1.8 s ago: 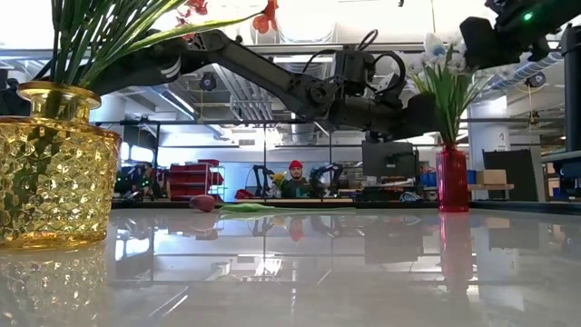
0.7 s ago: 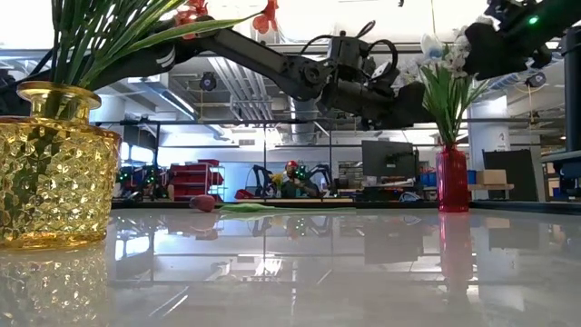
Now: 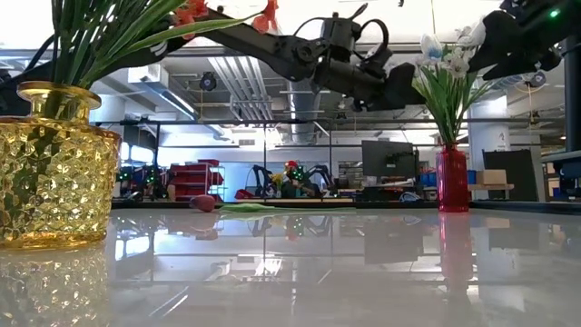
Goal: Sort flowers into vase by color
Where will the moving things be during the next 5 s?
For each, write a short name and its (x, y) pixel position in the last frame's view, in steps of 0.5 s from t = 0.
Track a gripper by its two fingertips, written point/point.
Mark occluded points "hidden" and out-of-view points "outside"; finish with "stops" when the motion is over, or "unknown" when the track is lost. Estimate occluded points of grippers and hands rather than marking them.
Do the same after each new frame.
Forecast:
robot's left gripper: (408, 105)/(426, 101) (401, 92)/(419, 88) (388, 71)/(403, 66) (348, 30)/(359, 20) (271, 59)/(273, 51) (282, 101)/(281, 94) (279, 94)/(279, 85) (283, 45)/(283, 30) (265, 40)/(267, 24) (237, 23)/(241, 3) (231, 17)/outside
robot's right gripper: (464, 92)/(482, 95) (466, 67)/(485, 77) (474, 43)/(492, 59) (473, 28)/(489, 44) (474, 26)/(490, 41) (467, 13)/(480, 29) (435, 3)/(449, 16) outside/(427, 8) (392, 2)/(404, 9) (365, 6)/(376, 12) (345, 7)/(357, 11)

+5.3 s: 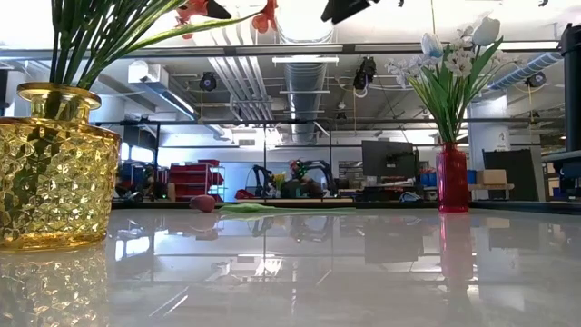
red tulip: (258, 208) (258, 208) (258, 208) (258, 208) (258, 208) (258, 208) (258, 208) (258, 208) (258, 208) (257, 207) (252, 186)
robot's left gripper: (232, 18)/outside (232, 19)/outside (232, 20)/outside (229, 23)/(232, 3) (230, 27)/(233, 7) (233, 24)/(236, 3) (233, 23)/(237, 2) (234, 22)/(237, 1) (237, 12)/outside (236, 4)/outside outside
robot's right gripper: (329, 24)/(339, 26) (305, 73)/(312, 67) (279, 112)/(281, 106) (271, 151)/(274, 142) (269, 167)/(275, 155) (256, 176)/(262, 166) (259, 203)/(266, 190) (255, 218)/(262, 206) (257, 219)/(263, 209) (257, 217)/(259, 214) (260, 212)/(260, 212)

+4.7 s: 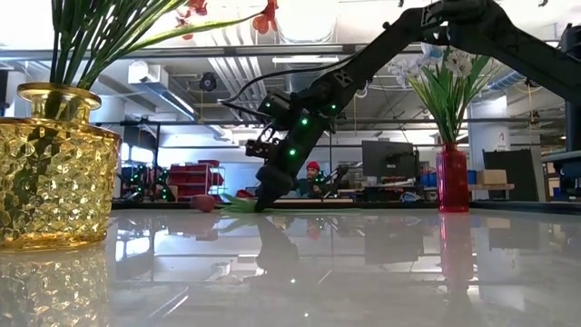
red tulip: (257, 207) (249, 172) (251, 84) (279, 40) (297, 23) (291, 23) (290, 23) (282, 21) (245, 14) (207, 7) hidden
robot's right gripper: (258, 216)/(259, 215) (257, 192)/(257, 192) (251, 105)/(251, 105) (265, 18)/(265, 18) outside outside outside outside outside outside outside

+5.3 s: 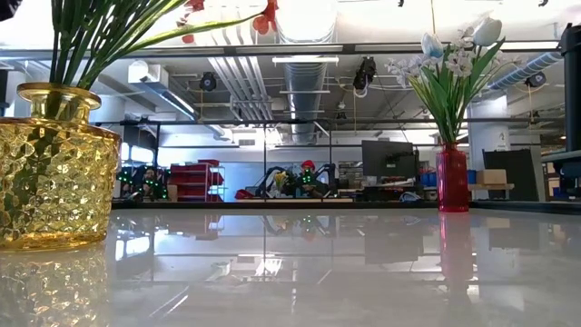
red tulip: hidden hidden (91, 23) (86, 29) (79, 39) (77, 45) (76, 50) (75, 56) (74, 61) stops

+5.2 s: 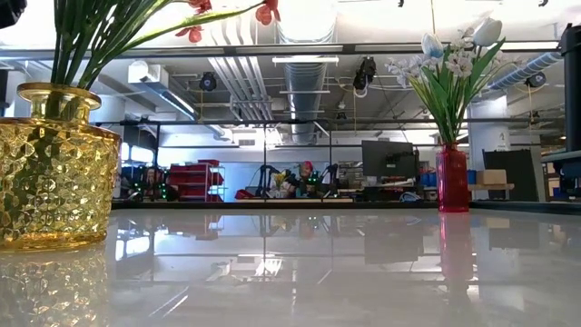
red tulip: (74, 64) (74, 64) (72, 73) (71, 75) (71, 77) stops
robot's left gripper: outside outside outside (105, 33)/(105, 33) (127, 56)/(127, 56) (131, 53)/(131, 53) (125, 69)/(125, 69) (129, 85)/(129, 85) (131, 90)/(131, 90) (135, 100)/(135, 100) (135, 103)/(135, 103)
robot's right gripper: outside outside outside outside outside outside outside (487, 3)/(471, 20) (473, 38)/(462, 51) (461, 94)/(456, 101) (458, 99)/(455, 105)

